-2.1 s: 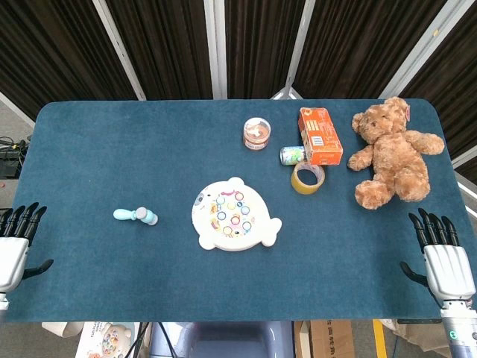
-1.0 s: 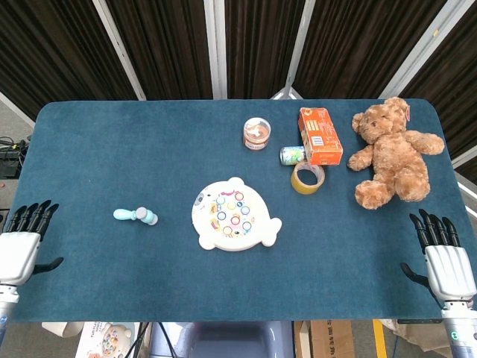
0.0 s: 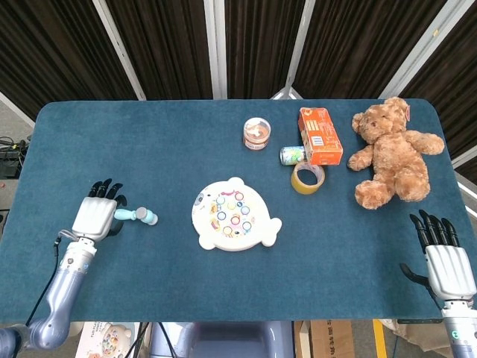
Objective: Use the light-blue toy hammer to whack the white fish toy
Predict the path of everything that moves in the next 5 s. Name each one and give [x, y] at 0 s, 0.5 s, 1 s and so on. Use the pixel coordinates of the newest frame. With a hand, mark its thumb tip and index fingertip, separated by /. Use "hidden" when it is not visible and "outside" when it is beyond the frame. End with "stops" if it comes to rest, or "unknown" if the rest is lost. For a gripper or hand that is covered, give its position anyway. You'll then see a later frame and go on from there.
light-blue toy hammer: [136, 216] [136, 216] [136, 216] [136, 216] [136, 214] [138, 208] [154, 200] [189, 186] [215, 186] [212, 188] [207, 190]
left robot hand: [119, 226]/[124, 202] [130, 224]/[135, 203] [137, 223]/[141, 204] [138, 223]/[141, 205] [138, 221]/[141, 204] [139, 216]/[142, 201] [154, 210]/[159, 192] [189, 196]/[196, 178] [217, 196]/[224, 179] [213, 198]/[220, 180] [210, 199]/[216, 182]

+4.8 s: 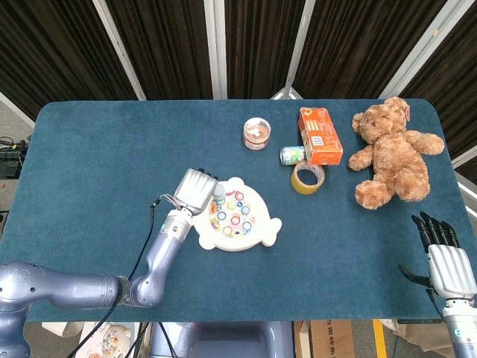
light-blue toy hammer: [208, 189] [206, 192] [214, 189] [219, 195] [213, 196] [192, 197] [159, 205] [141, 216] [148, 221] [150, 224] [150, 225]
left robot hand: [210, 198]/[217, 181] [209, 201]/[215, 183] [216, 198]/[223, 181] [220, 204]/[228, 186] [215, 205]/[222, 187] [193, 206]/[200, 188] [159, 214]/[165, 196] [142, 224]/[147, 207] [149, 230]/[154, 212] [149, 235]/[156, 214] [145, 236]/[155, 200]

